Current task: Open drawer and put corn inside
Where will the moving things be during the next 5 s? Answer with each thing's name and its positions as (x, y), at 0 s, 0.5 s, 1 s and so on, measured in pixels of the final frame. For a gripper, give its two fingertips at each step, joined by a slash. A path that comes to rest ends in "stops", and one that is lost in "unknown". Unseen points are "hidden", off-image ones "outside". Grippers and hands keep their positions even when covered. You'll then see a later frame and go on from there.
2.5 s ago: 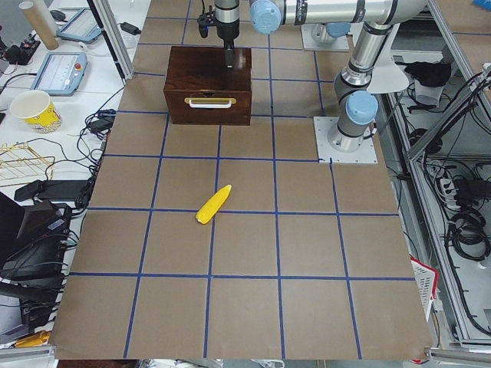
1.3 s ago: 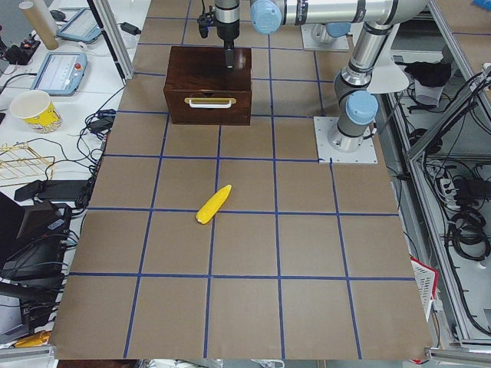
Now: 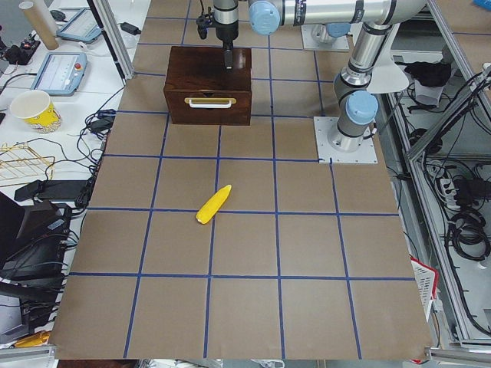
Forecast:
robot's left gripper: (229, 73)/(229, 58) (229, 73)/(228, 58) (229, 73)/(229, 58) (229, 76)/(228, 61) (224, 83)/(222, 67) (220, 89)/(219, 72) (217, 99)/(218, 82) (206, 113)/(209, 94) (199, 122)/(202, 103) stops

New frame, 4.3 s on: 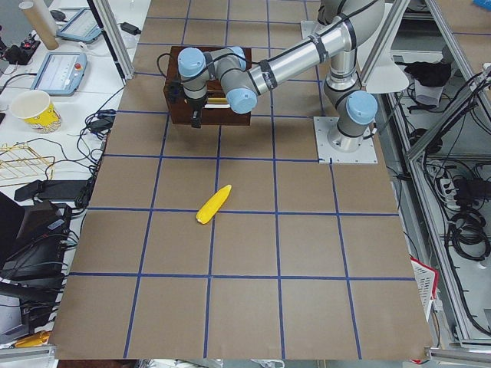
wooden drawer with white handle: (209, 90) (209, 90) (209, 90) (209, 91) (209, 91) (209, 93) (209, 97) (209, 100) (209, 104) stops
robot's left gripper: (198, 127)/(202, 108) (198, 123)/(201, 104) (202, 124)/(205, 104) (203, 125)/(206, 106) (204, 127)/(207, 108) (203, 128)/(206, 109) (203, 133)/(205, 114) (203, 137)/(206, 117) (204, 142)/(207, 122) stops

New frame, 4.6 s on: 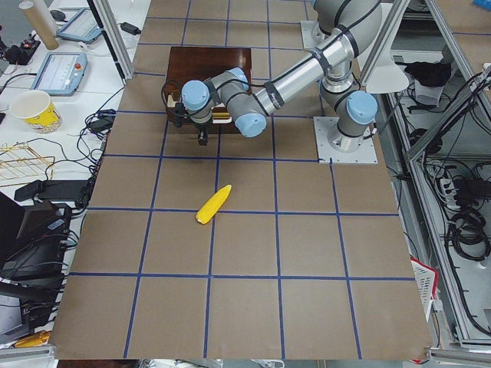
wooden drawer with white handle: (209, 104) (209, 107) (209, 110) (209, 112) stops
robot's left gripper: (205, 141)/(207, 120) (206, 144)/(208, 123) (207, 150)/(209, 129) (206, 152)/(208, 130) (206, 153)/(208, 132) (206, 154)/(208, 132) (203, 151)/(206, 129) (201, 154)/(203, 132) (209, 167)/(205, 145) (213, 178)/(205, 157) (215, 199)/(205, 179)

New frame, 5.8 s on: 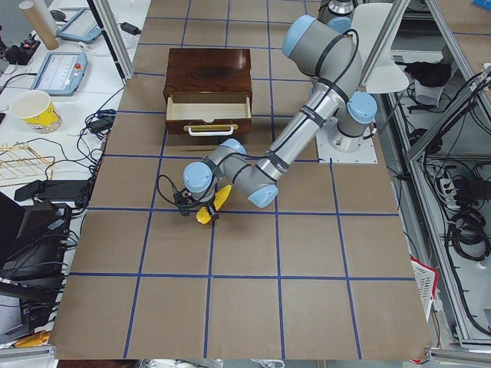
yellow corn cob: (213, 204) (213, 201) (212, 198) (211, 193) (206, 165) (202, 138) (205, 116) (207, 104) (209, 110) (208, 113) (205, 115)
robot's left gripper: (213, 215)/(203, 195) (212, 215)/(205, 199) (210, 211)/(206, 201) (204, 199)/(200, 189) (196, 165)/(195, 158) (189, 126)/(190, 119) (191, 107)/(193, 101) (198, 106)/(199, 101) (200, 114)/(201, 108) (200, 118)/(201, 112) (198, 119)/(199, 110)

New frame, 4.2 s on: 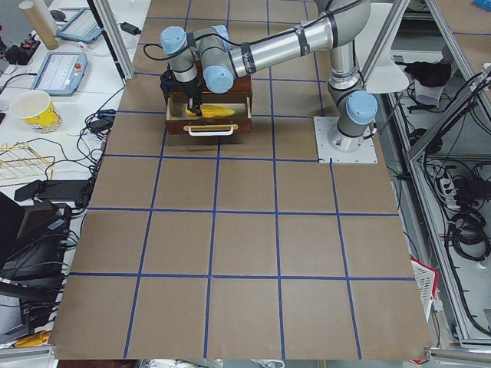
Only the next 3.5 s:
robot's left gripper: (200, 115)/(202, 110) (199, 118)/(200, 113) (197, 119)/(199, 105) (194, 111)/(197, 94) (192, 90)/(195, 73) (202, 64)/(204, 49) (214, 58)/(215, 43) (216, 60)/(217, 45)

